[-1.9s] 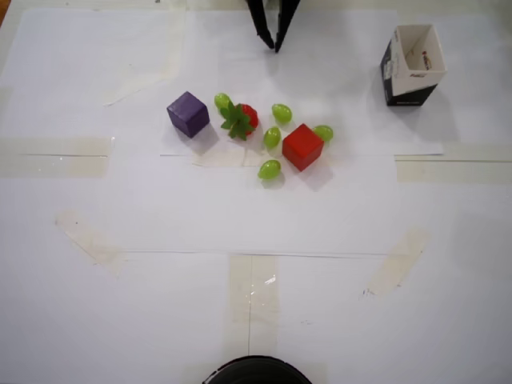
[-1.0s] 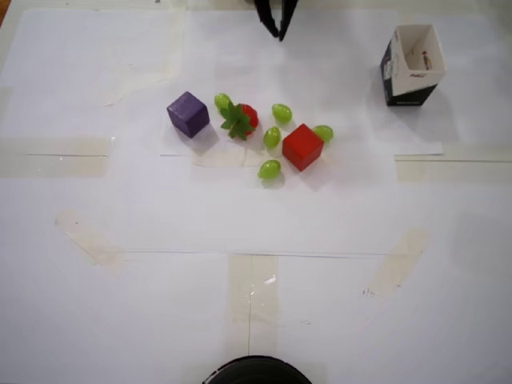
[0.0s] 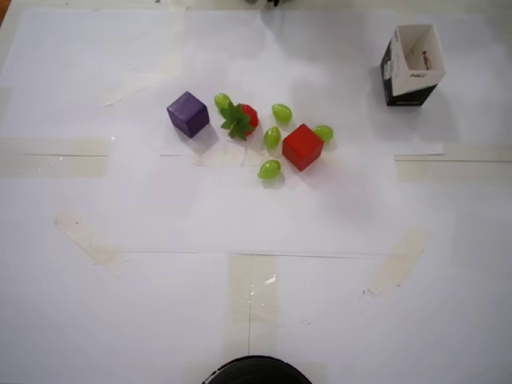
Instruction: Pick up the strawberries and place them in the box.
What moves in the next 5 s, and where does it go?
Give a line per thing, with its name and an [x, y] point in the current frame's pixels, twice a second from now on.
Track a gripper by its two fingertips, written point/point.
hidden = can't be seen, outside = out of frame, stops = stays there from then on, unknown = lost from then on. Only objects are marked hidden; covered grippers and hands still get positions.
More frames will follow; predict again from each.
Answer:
red strawberry with green leaves: [240, 120] [240, 120] [240, 120] [240, 120] [240, 120] [240, 120] [235, 119] hidden hidden [273, 26] [273, 26]
black robot gripper: [270, 2]/[275, 6] outside [240, 64]/[282, 75] [229, 102]/[274, 116] [221, 112]/[265, 125] [217, 118]/[260, 133] [214, 118]/[253, 135] [245, 129]/[259, 134] [260, 91]/[271, 98] outside outside

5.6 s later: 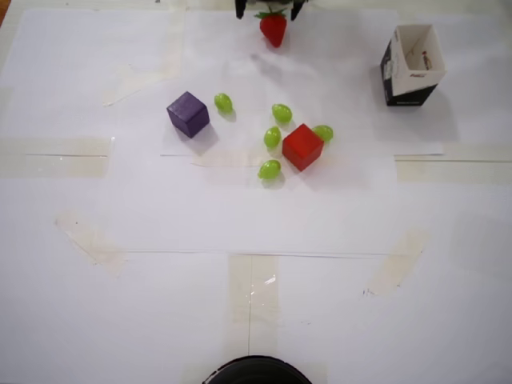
red strawberry with green leaves: [273, 26] [273, 26] [273, 26] [276, 24] [275, 20] [275, 20] [275, 20] [276, 20] [277, 18] [280, 14] [300, 11]
black robot gripper: [239, 18]/[293, 20] [243, 30]/[291, 31] [254, 34]/[291, 33] [261, 34]/[291, 31] [257, 28]/[291, 27] [245, 14]/[290, 18] [245, 21]/[291, 24] [253, 24]/[291, 24] [261, 23]/[292, 23] [263, 20]/[296, 19] [280, 23]/[318, 19]

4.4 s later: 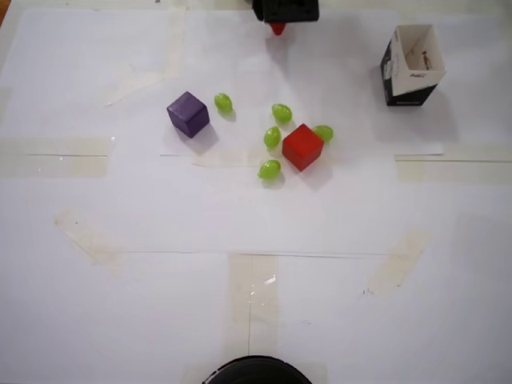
red strawberry with green leaves: [278, 14] [289, 12] [344, 9] [423, 12] [438, 16] [431, 31] [419, 53] stops
black robot gripper: [262, 20]/[293, 19] [270, 22]/[306, 20] [322, 24]/[363, 14] [399, 32]/[440, 14] [416, 35]/[454, 15] [413, 45]/[451, 26] [397, 54]/[442, 33] [352, 48]/[382, 37] [308, 41]/[322, 40] [280, 39]/[285, 43] [275, 44]/[280, 48]

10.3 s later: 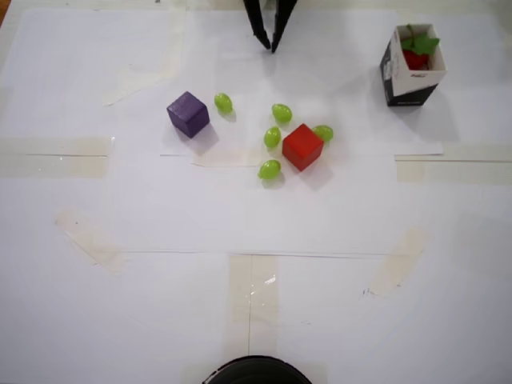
black robot gripper: [268, 48]/[273, 53] [268, 48]/[273, 53] [268, 48]/[273, 53] [268, 48]/[273, 53] [268, 48]/[272, 53] [267, 48]/[272, 53] [264, 45]/[269, 50] [258, 36]/[263, 41] [268, 47]/[281, 50] [230, 80]/[275, 74] [229, 104]/[276, 95]

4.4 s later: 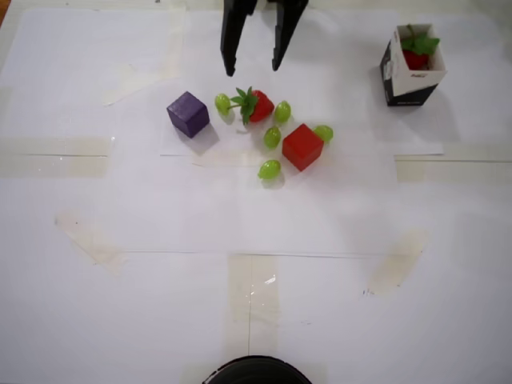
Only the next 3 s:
red strawberry with green leaves: [254, 106] [254, 106] [254, 106] [252, 99] [251, 92] [263, 95] [263, 94]
green grape: [282, 111] [286, 116] [289, 122] stops
black robot gripper: [230, 75]/[275, 70] [229, 100]/[276, 91] [228, 124]/[277, 112] [231, 113]/[274, 101] [234, 102]/[270, 90] [247, 98]/[273, 90] [234, 112]/[282, 102]

